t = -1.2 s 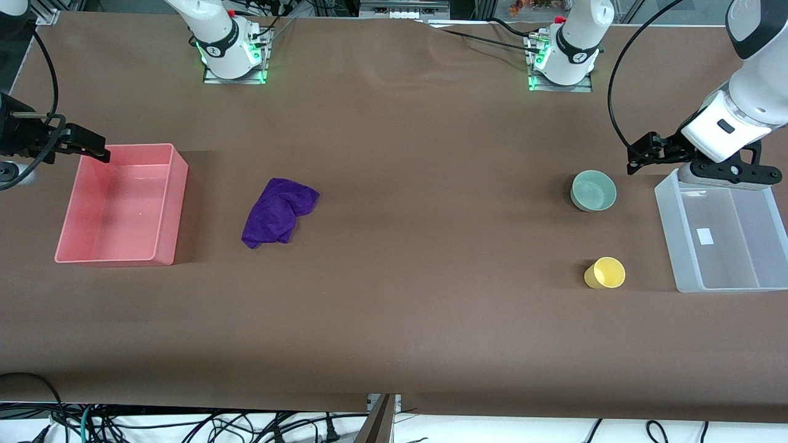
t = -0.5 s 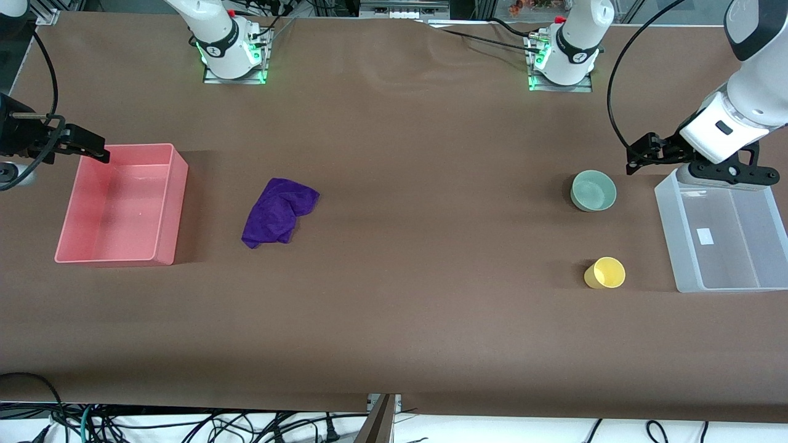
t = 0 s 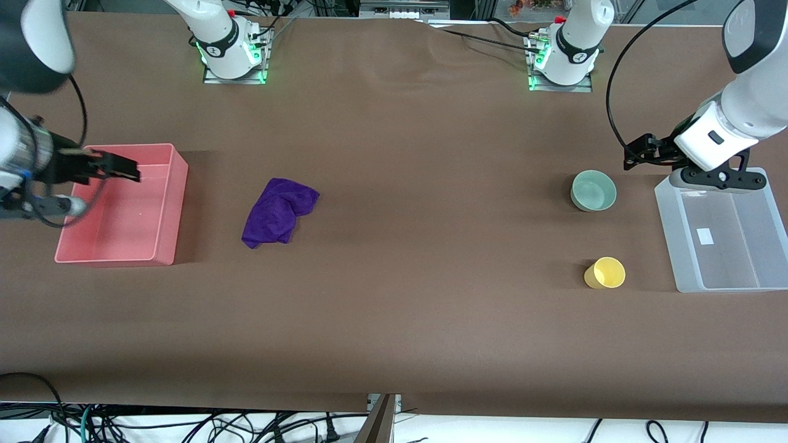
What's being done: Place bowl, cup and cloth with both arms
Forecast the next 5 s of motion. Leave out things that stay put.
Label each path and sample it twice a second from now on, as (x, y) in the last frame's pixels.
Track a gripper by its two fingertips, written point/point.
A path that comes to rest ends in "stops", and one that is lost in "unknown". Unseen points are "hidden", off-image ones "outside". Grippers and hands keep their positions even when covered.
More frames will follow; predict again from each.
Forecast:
purple cloth: (278, 212) (278, 212) (278, 212) (280, 211) (253, 210) (168, 197) (120, 190) (128, 196) (137, 203) stops
green bowl: (593, 191) (593, 191) (593, 191) (593, 191) (605, 189) (668, 190) (715, 198) (715, 211) (715, 224) (715, 229) hidden
robot's left gripper: (627, 165)/(671, 169) (635, 178)/(672, 189) (602, 198)/(632, 214) (594, 205)/(613, 221) (605, 214)/(606, 215) (682, 204)/(683, 205) (751, 225)/(752, 226) (732, 240)/(737, 243) (749, 231)/(777, 254) (670, 243)/(705, 263) (621, 266)/(651, 276)
robot's right gripper: (91, 180)/(137, 177) (185, 218)/(224, 215) (239, 213)/(271, 216) (257, 215)/(278, 216) (261, 215)/(264, 216) (150, 191)/(154, 190) (84, 183)/(87, 181) (91, 187)/(105, 182) (63, 188)/(104, 176) (53, 174)/(105, 163) (46, 172)/(100, 164)

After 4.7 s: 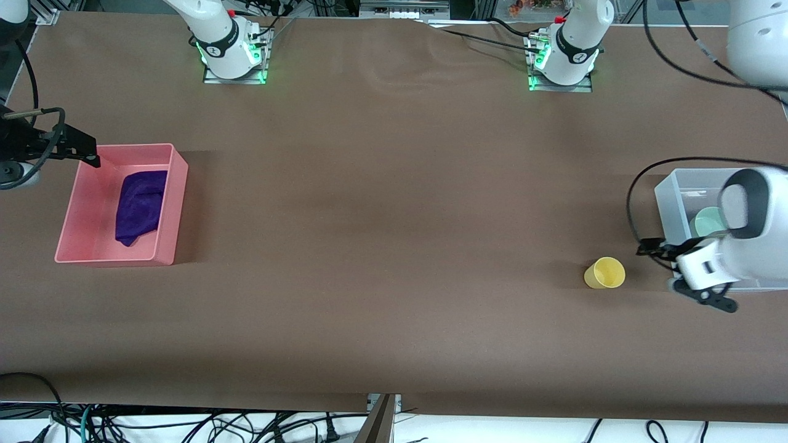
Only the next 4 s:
yellow cup: (605, 273) (605, 273) (654, 248) (705, 221) (735, 209) (724, 225) stops
robot's left gripper: (639, 251)/(674, 265) (616, 269)/(641, 276) (621, 270)/(623, 270) (706, 230)/(708, 230) (758, 213)/(760, 214) (737, 225)/(743, 228) (735, 218)/(770, 235) (696, 204)/(740, 221) (643, 189)/(693, 196)
robot's right gripper: (41, 174)/(96, 163) (59, 167)/(113, 162) (67, 162)/(120, 158) stops

